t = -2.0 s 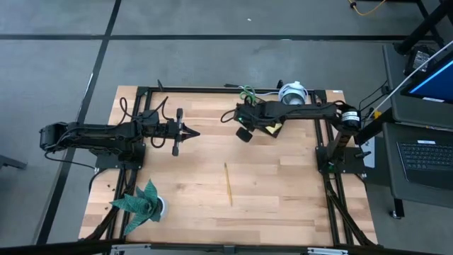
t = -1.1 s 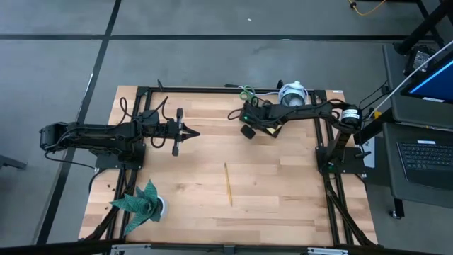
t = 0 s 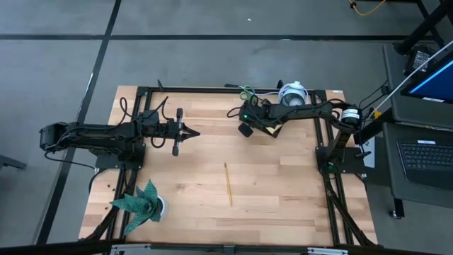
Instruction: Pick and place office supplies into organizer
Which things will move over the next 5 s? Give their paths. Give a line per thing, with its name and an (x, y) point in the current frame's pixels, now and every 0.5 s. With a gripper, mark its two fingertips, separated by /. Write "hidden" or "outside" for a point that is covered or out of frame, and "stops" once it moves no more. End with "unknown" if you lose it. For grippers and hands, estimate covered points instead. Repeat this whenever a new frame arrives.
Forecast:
robot's right gripper: (249, 118)/(252, 115) (247, 118)/(252, 114) (235, 138)/(239, 133) (230, 172)/(233, 168) (224, 182)/(224, 181) (230, 186)/(231, 185) (224, 183)/(229, 179) (224, 179)/(230, 174) (227, 176)/(232, 171) stops

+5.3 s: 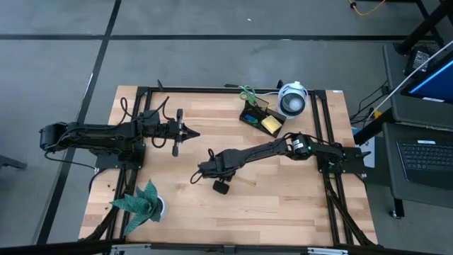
yellow pencil: (236, 178) (237, 175) (238, 174) hidden hidden hidden (256, 103) (258, 100) (256, 101) (253, 104) (253, 106)
robot's right gripper: (229, 175)/(229, 173) (227, 173)/(227, 172) (226, 166)/(226, 165) (235, 150)/(236, 149) (242, 126)/(243, 125) (249, 116)/(250, 115) (250, 101)/(251, 100) (262, 92)/(263, 91) (260, 93)/(261, 92) (254, 98)/(256, 98) (254, 97)/(256, 96)

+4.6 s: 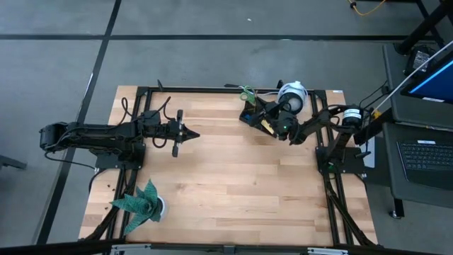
robot's left gripper: (200, 136)/(200, 136) (200, 135)/(200, 136) (199, 131)/(199, 132) (190, 118)/(190, 118) (178, 114)/(178, 114) (178, 113)/(178, 113) (178, 115)/(178, 115) (175, 116)/(175, 116) (176, 118)/(176, 118) (175, 114)/(175, 114) (175, 114)/(175, 115)
robot's right gripper: (254, 98)/(256, 98) (252, 97)/(255, 95) (246, 102)/(249, 100) (255, 122)/(255, 122) (264, 139)/(264, 139) (264, 143)/(264, 143) (265, 147)/(265, 147) (272, 144)/(272, 144) (285, 139)/(285, 139) (284, 145)/(284, 145) (284, 146)/(284, 145)

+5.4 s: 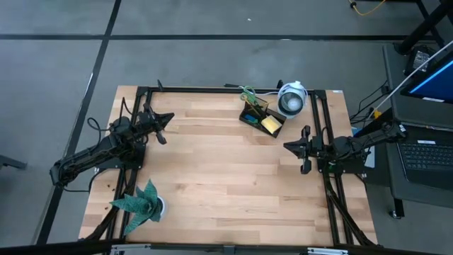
robot's right gripper: (284, 146)/(284, 145) (287, 144)/(287, 142) (287, 140)/(287, 139) (287, 158)/(286, 156) stops

